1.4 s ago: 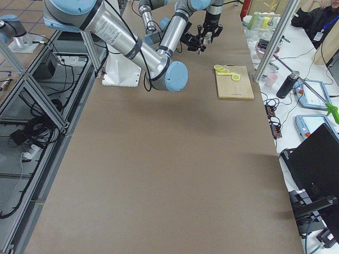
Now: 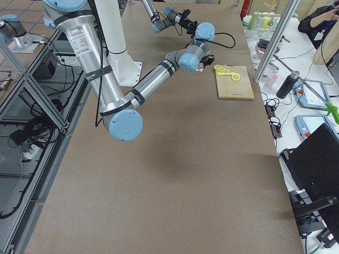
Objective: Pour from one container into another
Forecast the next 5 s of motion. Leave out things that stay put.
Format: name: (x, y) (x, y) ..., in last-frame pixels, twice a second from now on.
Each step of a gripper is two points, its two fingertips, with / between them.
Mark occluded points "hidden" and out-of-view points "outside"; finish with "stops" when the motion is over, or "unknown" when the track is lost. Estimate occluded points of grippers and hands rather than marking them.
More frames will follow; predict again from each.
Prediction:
robot's left gripper: (202, 32)/(201, 34) (198, 28)/(197, 29) (191, 24)/(191, 25) (184, 22)/(184, 23) (183, 22)/(183, 23) (183, 23)/(183, 24) (184, 22)/(184, 24) (185, 22)/(185, 23) (184, 22)/(184, 25) (182, 21)/(182, 25) (181, 16)/(181, 19)
robot's right gripper: (195, 68)/(203, 67) (194, 84)/(202, 83) (192, 102)/(200, 102) (192, 118)/(200, 117) (202, 116)/(210, 115) (203, 112)/(210, 111) (199, 111)/(207, 111) (198, 112)/(206, 112) (198, 112)/(205, 112) (197, 111)/(204, 111) (194, 110)/(207, 110)

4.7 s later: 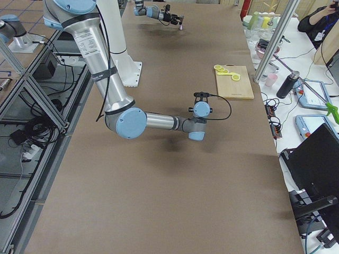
robot's left gripper: (182, 20)/(182, 24) (181, 14)/(180, 18) (182, 13)/(181, 16) (184, 12)/(183, 16) (195, 8)/(192, 13) outside/(202, 4) outside outside outside outside outside
robot's right gripper: (196, 110)/(205, 111) (194, 110)/(207, 110) (194, 107)/(207, 108) (192, 105)/(205, 108) (208, 109)/(221, 118) (221, 118)/(230, 131) (215, 132)/(218, 147) (201, 147)/(199, 164) (197, 147)/(193, 162) (193, 156)/(189, 172) (189, 158)/(185, 175)

